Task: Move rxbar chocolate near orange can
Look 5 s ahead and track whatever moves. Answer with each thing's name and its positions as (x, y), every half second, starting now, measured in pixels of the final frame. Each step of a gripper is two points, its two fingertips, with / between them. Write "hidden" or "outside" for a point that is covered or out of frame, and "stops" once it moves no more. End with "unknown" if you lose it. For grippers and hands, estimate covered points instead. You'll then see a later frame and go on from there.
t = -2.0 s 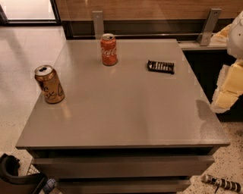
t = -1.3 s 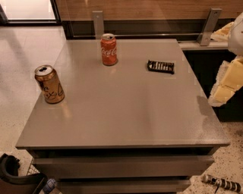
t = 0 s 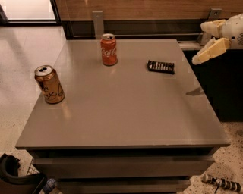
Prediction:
robot gripper with yellow fingers: (194, 61)/(201, 26) (189, 59)/(199, 25) (188, 59)/(197, 27) (184, 62)/(193, 31) (175, 70)/(185, 41) (169, 73)/(178, 46) (164, 75)/(172, 48) (165, 78)/(172, 51) (165, 80)/(171, 54) (163, 78)/(170, 54) (160, 75)/(168, 55)

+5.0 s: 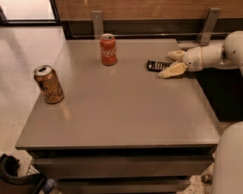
black chocolate RXBAR: (161, 67) (162, 65) (163, 63) (163, 63) (164, 57) (166, 49) (169, 39) (164, 42) (147, 60) (130, 71) (109, 77)
robot gripper with yellow fingers: (160, 75)/(168, 55) (160, 70)/(165, 56) (161, 65)/(162, 57) (161, 65)/(162, 57) (162, 59)/(163, 51) (163, 51)/(165, 42) (167, 42)/(170, 31) (160, 46)/(165, 34) (144, 63)/(147, 51) (126, 75)/(130, 62) (105, 81)/(109, 68)

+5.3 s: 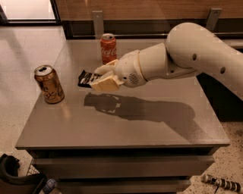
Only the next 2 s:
black chocolate RXBAR: (95, 81) (87, 82) (89, 88) (95, 97) (100, 105)
robot gripper with yellow fingers: (91, 85)/(95, 72) (83, 86)/(88, 72) (80, 92)/(88, 69) (79, 100)/(91, 64) (79, 109)/(95, 59)

